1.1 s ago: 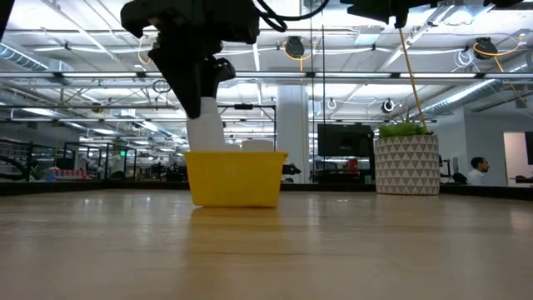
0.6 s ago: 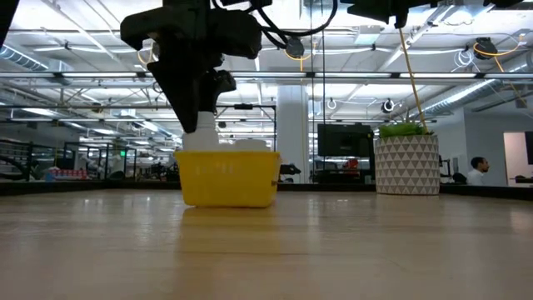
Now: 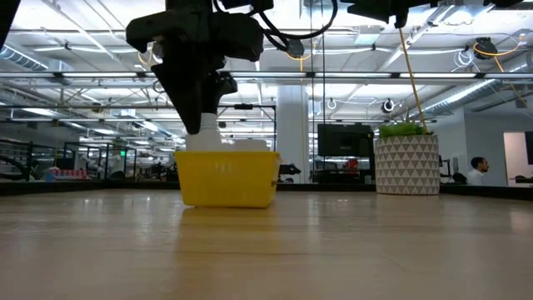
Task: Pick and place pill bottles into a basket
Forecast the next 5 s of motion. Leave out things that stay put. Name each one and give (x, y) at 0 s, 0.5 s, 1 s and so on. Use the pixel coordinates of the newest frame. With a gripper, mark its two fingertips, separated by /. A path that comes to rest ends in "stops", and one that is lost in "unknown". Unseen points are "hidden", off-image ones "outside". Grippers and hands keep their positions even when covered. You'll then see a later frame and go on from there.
white pill bottle: (203, 148) (203, 165) (200, 169) stops
robot's left gripper: (210, 136)/(199, 132) (208, 157)/(195, 154) (205, 157)/(186, 152) (225, 148)/(198, 138) (228, 89)/(206, 73) outside (154, 29)/(141, 9) (148, 56)/(137, 38) (148, 68)/(137, 51) (148, 95)/(137, 80) (147, 101)/(136, 88)
robot's right gripper: outside/(347, 9) outside/(347, 9) outside/(347, 9) outside/(347, 9) outside/(348, 5) outside outside outside (417, 27)/(409, 41) (413, 68)/(405, 79) (417, 70)/(406, 82)

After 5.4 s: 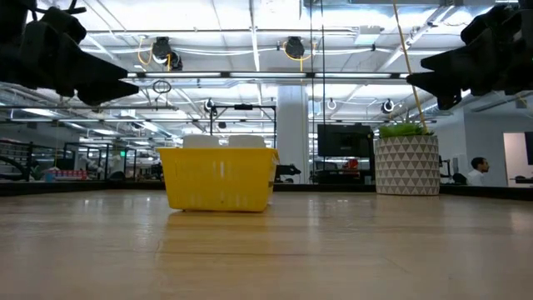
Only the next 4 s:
robot's left gripper: (140, 88)/(129, 73) (133, 81)/(114, 63) stops
robot's right gripper: (417, 70)/(406, 83) (431, 63)/(413, 78) stops

